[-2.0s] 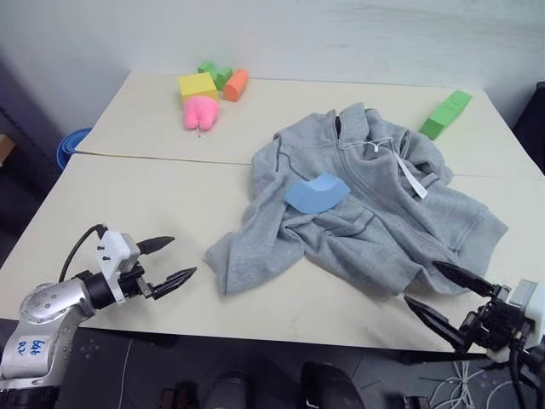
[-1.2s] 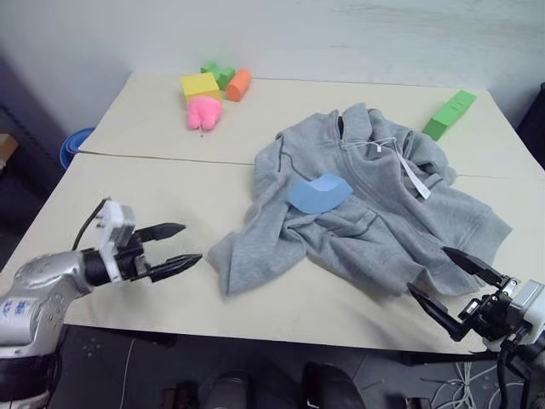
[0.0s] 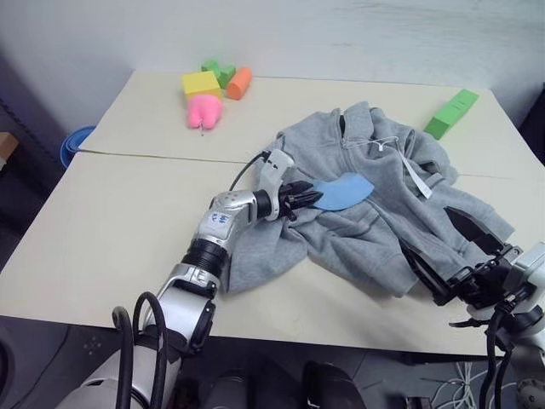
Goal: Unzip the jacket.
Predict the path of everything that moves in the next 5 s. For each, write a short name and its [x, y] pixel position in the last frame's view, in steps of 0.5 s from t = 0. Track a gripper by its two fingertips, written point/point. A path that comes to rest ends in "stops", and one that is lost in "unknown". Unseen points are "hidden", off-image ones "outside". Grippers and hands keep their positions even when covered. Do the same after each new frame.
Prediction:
blue curved foam block: [341, 192] [336, 187] [335, 186] [336, 186] [335, 186] [332, 185] [332, 185] [335, 185] [333, 185] [330, 183] [328, 183]
left gripper: [313, 185]/[324, 193] [300, 164]/[323, 182] [313, 164]/[319, 204] [324, 173]/[331, 205] [321, 178]/[327, 189] [302, 170]/[307, 174] [303, 165]/[317, 197] [331, 174]/[341, 209] [335, 181]/[341, 193] [303, 166]/[314, 176] [267, 151]/[282, 163]
right gripper: [399, 239]/[444, 207] [394, 239]/[438, 209] [392, 243]/[434, 213] [387, 245]/[430, 215] [383, 247]/[427, 216] [381, 245]/[424, 214] [381, 243]/[424, 212] [382, 252]/[428, 222] [388, 253]/[438, 227] [382, 250]/[429, 222] [375, 247]/[420, 217]

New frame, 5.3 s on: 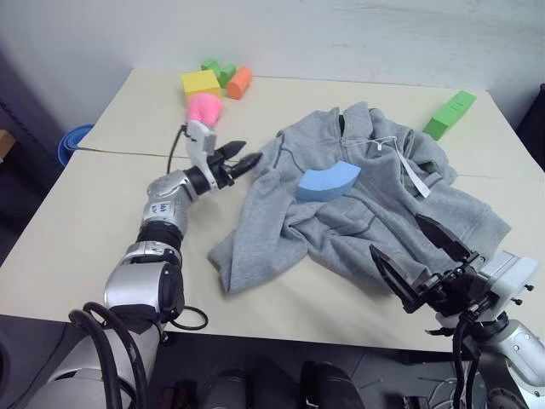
blue curved foam block: [328, 182] [326, 182] [334, 185] [318, 181] [203, 155] [106, 173] [75, 206] [72, 206] [72, 206] [66, 209] [60, 212]
grey zip-up jacket: [361, 204] [361, 204] [361, 204] [361, 204] [361, 204] [361, 204] [361, 204] [361, 204] [361, 204] [355, 207] [348, 211]
left gripper: [246, 142]/[263, 154] [293, 167]/[316, 177] [311, 181]/[332, 190] [295, 184]/[310, 190] [179, 168]/[197, 168] [80, 189]/[108, 187] [72, 179]/[110, 185] [179, 142]/[207, 165] [261, 173]/[272, 179] [266, 192]/[272, 194] [252, 208]/[256, 210]
right gripper: [370, 245]/[415, 214] [370, 246]/[412, 215] [370, 249]/[413, 220] [364, 252]/[407, 221] [335, 253]/[373, 212] [313, 255]/[343, 209] [318, 253]/[343, 209] [339, 252]/[367, 214] [384, 246]/[432, 217] [400, 254]/[436, 233] [408, 266]/[426, 253]

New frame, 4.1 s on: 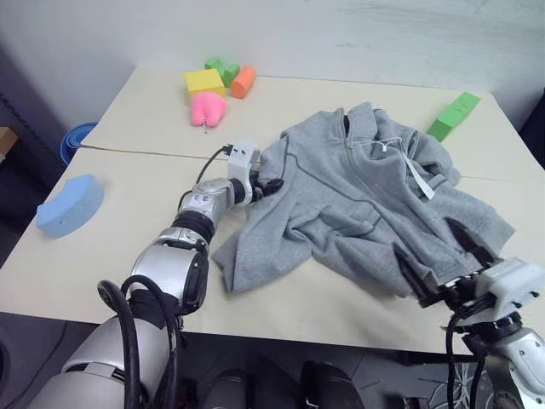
blue curved foam block: [72, 206] [65, 209] [58, 213] [64, 210] [64, 210] [64, 210] [64, 210] [59, 211] [59, 211] [61, 210] [68, 208]
grey zip-up jacket: [361, 204] [354, 208] [347, 212] [336, 232] [326, 273] [322, 278] [322, 278] [322, 276] [322, 274] [324, 274] [331, 270]
left gripper: [278, 180]/[284, 181] [264, 196]/[268, 198] [249, 211]/[252, 214] [238, 251]/[240, 254] [227, 363]/[229, 366] [163, 256]/[168, 285] [267, 197]/[262, 238] [275, 205]/[275, 242] [278, 209]/[280, 244] [278, 210]/[283, 245] [282, 216]/[286, 251]
right gripper: [393, 245]/[445, 217] [401, 257]/[434, 237] [409, 269]/[424, 257] [446, 268]/[449, 261] [454, 288]/[452, 279] [442, 299]/[462, 266] [331, 238]/[346, 191] [284, 221]/[295, 180] [296, 195]/[296, 187] [320, 198]/[318, 191] [412, 187]/[410, 181]

